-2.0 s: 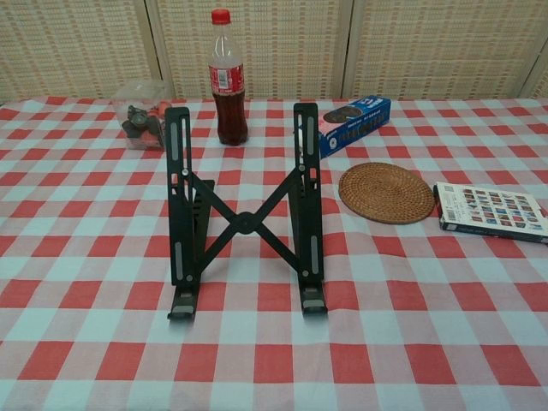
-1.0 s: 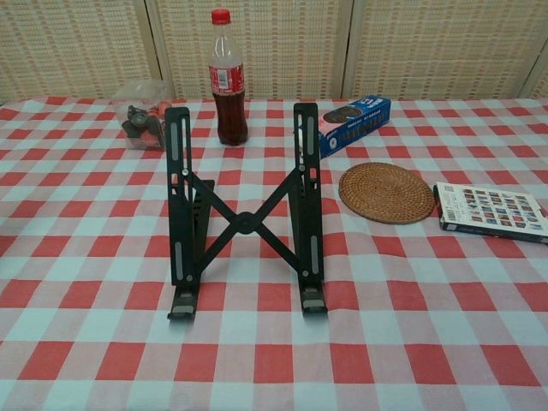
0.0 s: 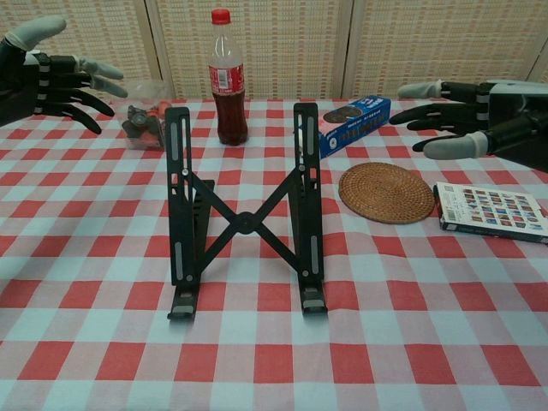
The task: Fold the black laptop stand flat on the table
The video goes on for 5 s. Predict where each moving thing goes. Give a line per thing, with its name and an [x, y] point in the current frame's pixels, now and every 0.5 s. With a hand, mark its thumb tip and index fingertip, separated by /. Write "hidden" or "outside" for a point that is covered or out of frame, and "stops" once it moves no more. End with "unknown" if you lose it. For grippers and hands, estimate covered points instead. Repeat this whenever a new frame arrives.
black laptop stand: [246, 217] [246, 217] [244, 217] [239, 220] [238, 228] [237, 235] [237, 235] [236, 241] [240, 242] [241, 243] [245, 246]
left robot hand: [64, 23]/[122, 75] [90, 38]/[143, 91] [113, 41]/[169, 99] [113, 31]/[174, 101] [67, 14]/[143, 102] [49, 30]/[133, 125] [54, 31]/[136, 126] [57, 33]/[137, 128] [68, 68]/[140, 141] [104, 183]/[154, 181] [127, 228]/[163, 196]
right robot hand: [425, 151]/[398, 92] [354, 139]/[339, 97] [321, 142]/[311, 102] [310, 151]/[293, 106] [332, 173]/[282, 114] [342, 192]/[283, 125] [308, 232]/[259, 169] [308, 268]/[262, 208] [327, 222]/[277, 164] [370, 145]/[309, 87] [389, 139]/[332, 83]

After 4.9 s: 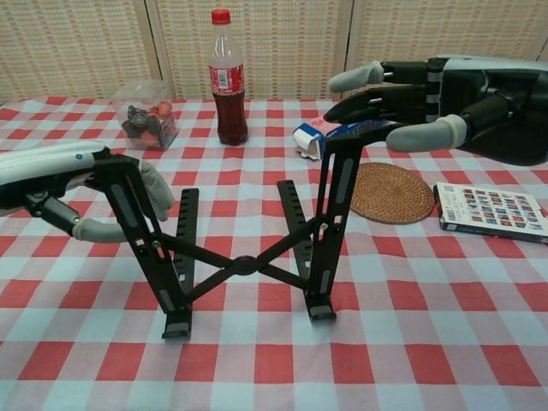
left robot hand: [134, 233]/[170, 205] [98, 206]/[139, 157] [101, 288]/[143, 222] [142, 285]/[171, 235] [154, 283]/[179, 238] [160, 281]/[183, 239] [164, 276]/[182, 240] [163, 273]/[179, 237] [162, 269]/[179, 234] stops
right robot hand: [387, 140]/[330, 85] [398, 131]/[342, 77] [400, 136]/[344, 82] [408, 140]/[350, 86] [407, 146]/[349, 91] [407, 151]/[349, 95] [408, 156]/[350, 100] [406, 188]/[350, 127] [371, 231]/[341, 171] [331, 248]/[322, 195] [319, 249]/[314, 200]

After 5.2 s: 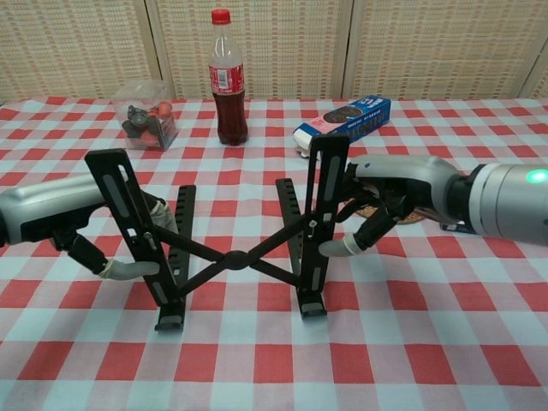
black laptop stand: [236, 241] [231, 239] [225, 237] [227, 231] [232, 234] [236, 246] [236, 246] [236, 246] [236, 246] [233, 245] [230, 244]
left robot hand: [158, 268]/[176, 234] [151, 257]/[172, 225] [134, 249]/[170, 206] [107, 231]/[154, 156] [103, 206]/[153, 134] [121, 185]/[172, 119] [160, 201]/[205, 140] [165, 210]/[209, 151] [168, 216]/[211, 156] [170, 218]/[212, 158] [175, 223]/[214, 163]
right robot hand: [320, 249]/[315, 200] [317, 252]/[316, 203] [308, 243]/[302, 187] [289, 209]/[282, 112] [317, 190]/[288, 80] [337, 209]/[267, 86] [316, 240]/[235, 138] [311, 248]/[236, 159] [310, 265]/[233, 185] [305, 268]/[227, 192] [298, 266]/[221, 190]

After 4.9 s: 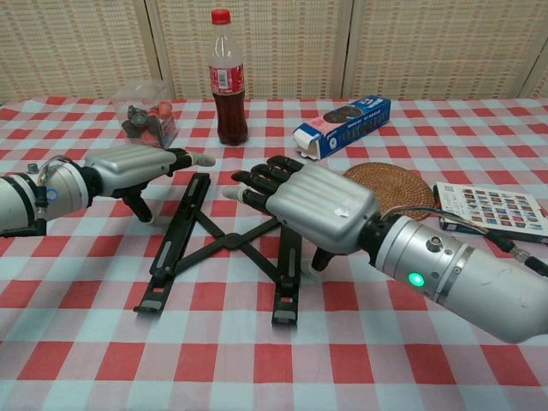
black laptop stand: [230, 244] [229, 242] [223, 244] [228, 258] [228, 258] [228, 258] [228, 258] [228, 258] [229, 257] [233, 255] [232, 250]
left robot hand: [174, 222]/[214, 162] [179, 226]/[215, 165] [188, 229]/[222, 171] [193, 233]/[216, 170] [122, 194]/[158, 130] [94, 184]/[129, 117] [85, 187]/[117, 121] [85, 190]/[116, 123] [84, 192]/[117, 126] [83, 193]/[115, 127] [77, 188]/[107, 122]
right robot hand: [301, 267]/[223, 192] [286, 261]/[210, 182] [265, 253]/[191, 166] [258, 253]/[185, 164] [278, 245]/[179, 160] [272, 262]/[162, 227] [280, 278]/[179, 261] [278, 280]/[188, 269] [269, 279]/[188, 271] [265, 277]/[203, 271] [275, 259]/[219, 241]

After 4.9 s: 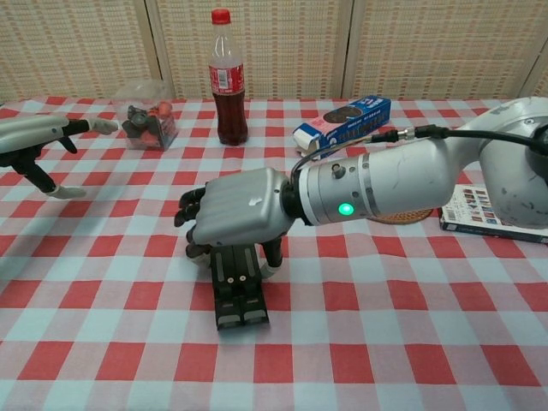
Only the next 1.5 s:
left robot hand: [86, 193]/[117, 128] [40, 171]/[67, 99] outside outside
right robot hand: [262, 274]/[207, 265] [325, 197]/[264, 147] outside outside

